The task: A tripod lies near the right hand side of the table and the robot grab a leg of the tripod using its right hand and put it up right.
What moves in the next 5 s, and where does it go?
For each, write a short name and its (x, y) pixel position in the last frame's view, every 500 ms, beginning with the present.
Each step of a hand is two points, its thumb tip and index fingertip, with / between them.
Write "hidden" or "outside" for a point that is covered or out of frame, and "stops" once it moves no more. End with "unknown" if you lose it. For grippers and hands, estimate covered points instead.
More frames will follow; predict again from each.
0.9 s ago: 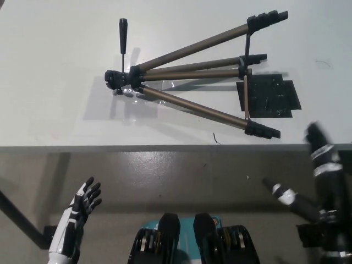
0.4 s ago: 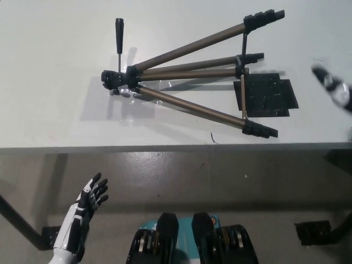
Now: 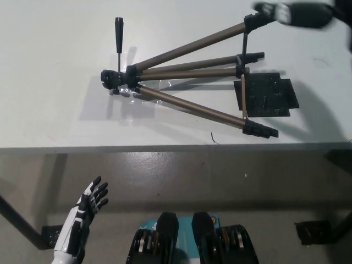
bronze and black tripod: (198, 73) (198, 73) (198, 73) (205, 72) (204, 70) (202, 46) (218, 10) (195, 22) (191, 33) (188, 34) (188, 34)
left robot hand: (85, 194)/(100, 177) (87, 200)/(101, 183) (86, 208)/(101, 192) (87, 211)/(101, 194) (88, 211)/(102, 194) (88, 211)/(102, 195) (89, 215)/(103, 199) (89, 219)/(103, 202) (88, 220)/(101, 203) (87, 221)/(102, 204) (88, 224)/(102, 207)
right robot hand: (255, 7)/(313, 0) (200, 31)/(218, 0) (185, 37)/(175, 22) (206, 50)/(200, 43) (209, 49)/(204, 41) (212, 28)/(208, 10) (251, 2)/(252, 1) (220, 16)/(217, 6) (215, 44)/(209, 37) (207, 60)/(233, 27) (194, 48)/(232, 2)

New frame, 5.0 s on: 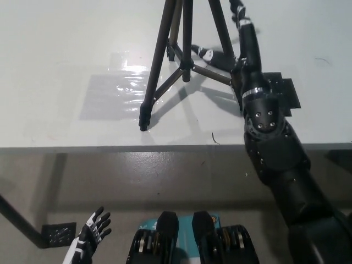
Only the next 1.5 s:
right robot hand: (193, 47)/(232, 0) (233, 69)/(274, 14) (260, 131)/(307, 66) (263, 206)/(320, 132)

